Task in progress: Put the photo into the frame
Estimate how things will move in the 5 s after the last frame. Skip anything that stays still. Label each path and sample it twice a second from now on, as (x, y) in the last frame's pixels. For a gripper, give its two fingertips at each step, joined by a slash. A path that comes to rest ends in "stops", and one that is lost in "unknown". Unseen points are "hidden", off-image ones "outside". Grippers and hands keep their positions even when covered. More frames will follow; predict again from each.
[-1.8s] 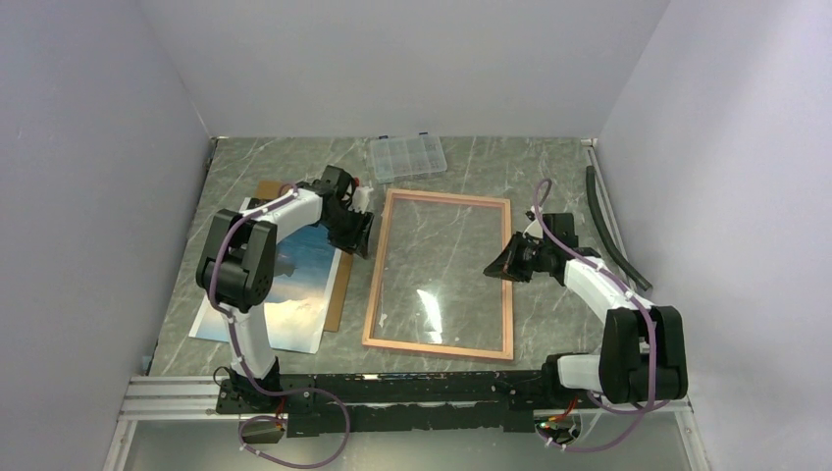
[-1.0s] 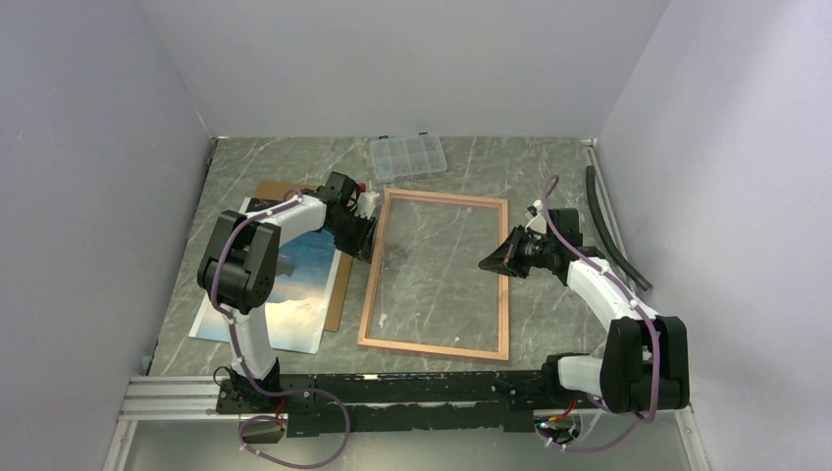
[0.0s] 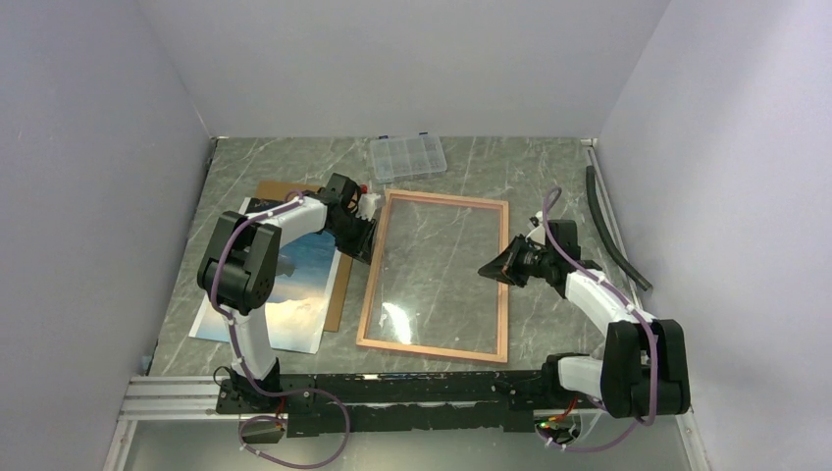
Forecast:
robot's right gripper: (480, 271)/(480, 271) (475, 262)/(475, 262) (471, 252)/(471, 252) (471, 253)/(471, 253) (474, 267)/(477, 269) (471, 260)/(491, 271) (473, 265)/(500, 277) (469, 266)/(500, 275) (472, 254)/(507, 260) (477, 253)/(512, 259) (480, 261)/(512, 273)

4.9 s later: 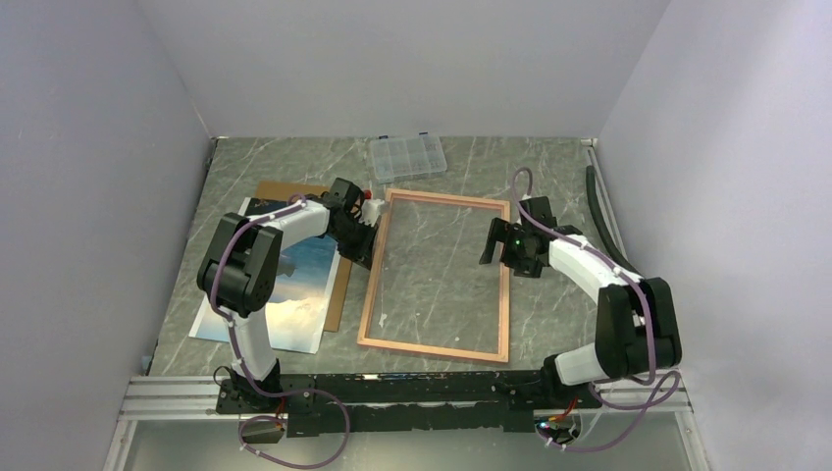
robot's left gripper: (370, 267)/(371, 268) (374, 263)/(375, 264) (337, 231)/(349, 233) (197, 253)/(230, 248) (159, 301)/(191, 295) (160, 314)/(193, 309) (169, 307)/(201, 304) (151, 293)/(186, 293) (167, 305)/(199, 308) (190, 312)/(219, 317) (196, 317)/(223, 323)
robot's right gripper: (482, 261)/(514, 272) (481, 249)/(510, 263) (452, 230)/(484, 241) (322, 295)/(357, 288) (317, 334)/(344, 321) (326, 317)/(352, 307) (339, 307)/(365, 298) (321, 351)/(343, 334) (321, 345)/(342, 330) (325, 314)/(351, 307) (328, 323)/(356, 317)

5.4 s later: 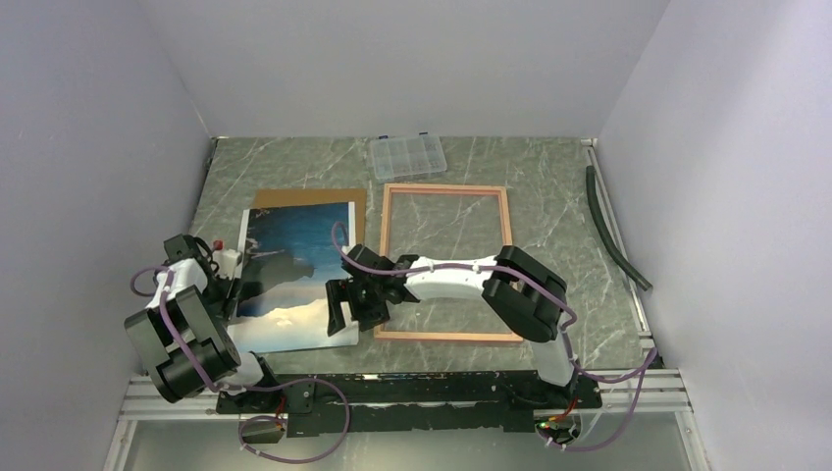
seascape photo with white back: (294, 275) (294, 275) (290, 273) (289, 272) (293, 270) (296, 269) (301, 255) (410, 156) (435, 194) (388, 203) (403, 235)
robot's left gripper: (200, 318)/(227, 323) (201, 318)/(227, 324) (202, 317)/(228, 324) (205, 319)/(230, 325) (212, 323)/(235, 329) (216, 324)/(237, 329) (205, 306)/(239, 313) (202, 281)/(237, 285) (217, 282)/(251, 288) stops
robot's right gripper: (330, 334)/(360, 329) (328, 333)/(358, 333) (317, 306)/(342, 309) (323, 303)/(347, 308) (334, 314)/(356, 319) (339, 313)/(354, 317) (347, 295)/(347, 295) (411, 226)/(411, 226) (409, 276)/(410, 276) (372, 275)/(373, 275) (392, 312)/(392, 312)

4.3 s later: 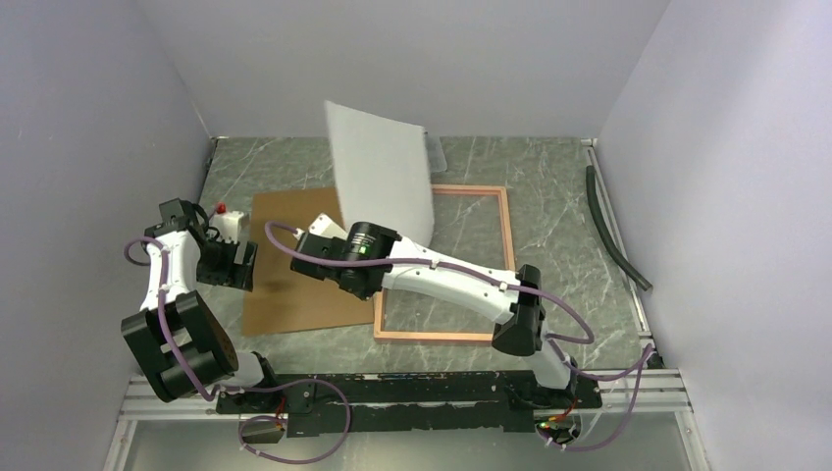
seascape photo with white back: (383, 193) (398, 225) (412, 257) (422, 266) (428, 265) (437, 265) (449, 261) (456, 258) (453, 258) stops
robot's right gripper: (377, 278)/(377, 278) (381, 291)/(381, 290) (410, 343)/(410, 342) (404, 328)/(405, 328) (411, 328)/(411, 328) (416, 331)/(416, 330) (426, 321)/(426, 321) (420, 310)/(420, 310) (410, 310)/(420, 311) (390, 305)/(421, 306) (363, 304)/(394, 302)

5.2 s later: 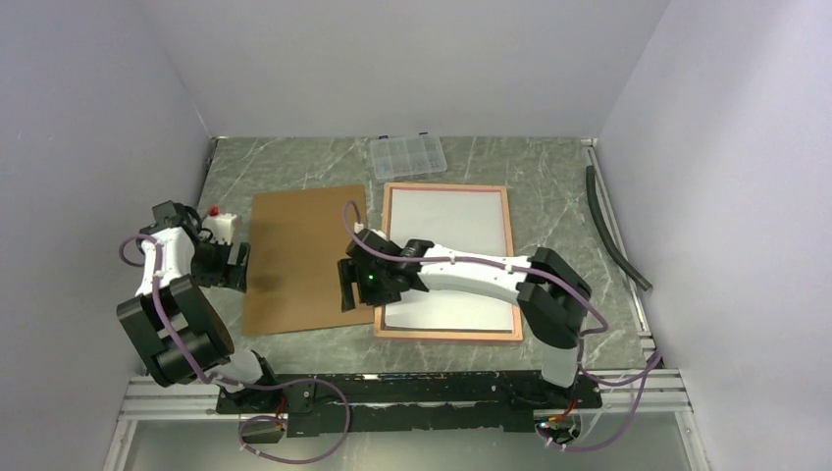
brown backing board: (308, 258) (308, 258) (308, 258) (307, 258) (302, 256) (298, 250) (298, 241) (298, 238) (312, 178) (299, 179) (284, 199)
robot's left gripper: (211, 286)/(245, 290) (201, 298)/(234, 301) (207, 293)/(238, 296) (214, 290)/(241, 294) (219, 287)/(237, 290) (211, 277)/(228, 280) (227, 276)/(243, 279) (229, 249)/(260, 258) (255, 230)/(280, 267) (269, 244)/(286, 283) (266, 225)/(280, 256)
robot's right gripper: (344, 307)/(374, 303) (336, 268)/(366, 268) (344, 271)/(375, 270) (337, 273)/(368, 274) (332, 273)/(361, 281) (308, 244)/(330, 258) (292, 250)/(308, 260) (318, 262)/(320, 263) (319, 211)/(321, 212) (312, 205)/(313, 206) (299, 225)/(300, 226)

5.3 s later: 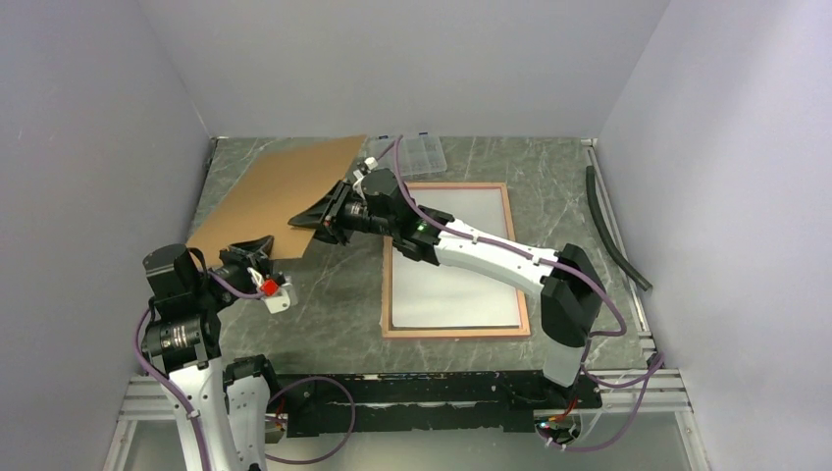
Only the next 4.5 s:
brown backing board: (278, 203) (276, 226) (286, 236) (292, 245) (286, 250) (269, 231) (294, 206) (334, 199) (404, 207) (453, 216)
robot's left gripper: (272, 237)/(275, 244) (277, 247)/(277, 247) (281, 247)/(281, 247) (288, 257)/(288, 257) (288, 262)/(288, 262) (279, 226)/(287, 254) (251, 167)/(279, 212) (209, 133)/(253, 164) (223, 167)/(261, 188) (284, 214)/(309, 231)
robot's right gripper: (290, 221)/(294, 226) (318, 215)/(342, 217) (385, 245)/(396, 200) (367, 259)/(368, 221) (350, 251)/(351, 235) (344, 240)/(344, 239) (343, 213)/(343, 213) (371, 186)/(372, 185) (443, 168)/(444, 168) (505, 181)/(505, 182)

